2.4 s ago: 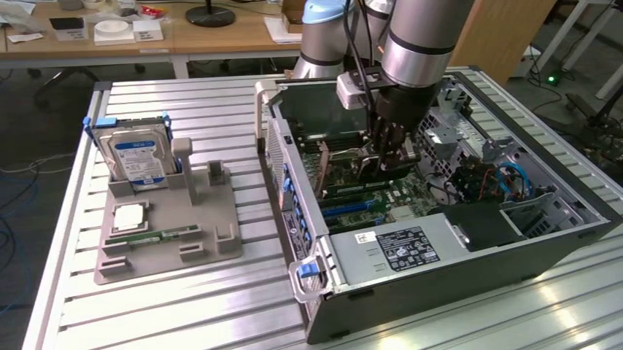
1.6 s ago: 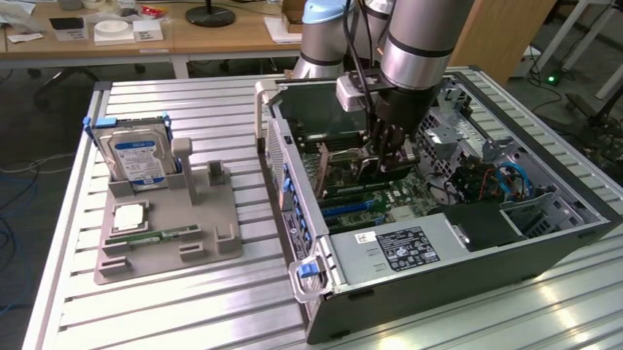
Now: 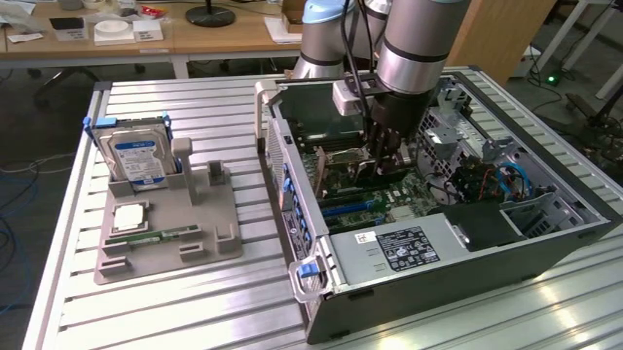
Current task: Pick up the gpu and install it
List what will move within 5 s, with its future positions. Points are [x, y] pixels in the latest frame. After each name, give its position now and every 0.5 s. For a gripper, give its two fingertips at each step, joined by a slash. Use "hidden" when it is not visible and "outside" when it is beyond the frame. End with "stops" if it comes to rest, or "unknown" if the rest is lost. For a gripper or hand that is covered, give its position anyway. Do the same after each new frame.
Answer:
graphics card: [362, 176] [361, 178] [360, 180] [359, 181] [358, 182] [356, 183] [355, 184] [354, 186] stops
gripper: [373, 170]/[376, 178] [370, 175]/[374, 183] [370, 175]/[374, 183] [370, 175]/[373, 183] [366, 176]/[370, 184] [366, 178]/[369, 186] [365, 179]/[368, 187] [363, 181]/[367, 189] stops

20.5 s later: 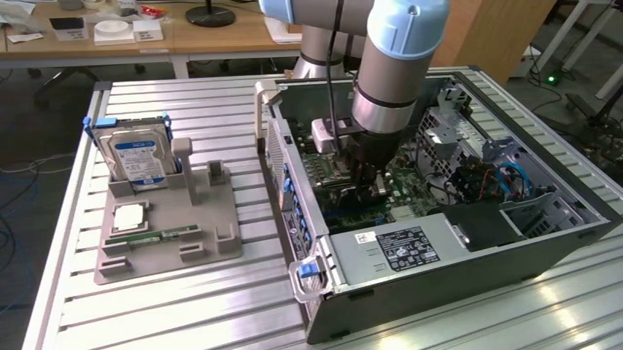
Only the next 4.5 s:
gripper: [354, 196]/[358, 204] [354, 197]/[357, 205] [354, 198]/[357, 206] [354, 198]/[357, 206] [354, 195]/[358, 206] [356, 190]/[361, 201] [358, 182]/[363, 194] [360, 181]/[364, 189] stops

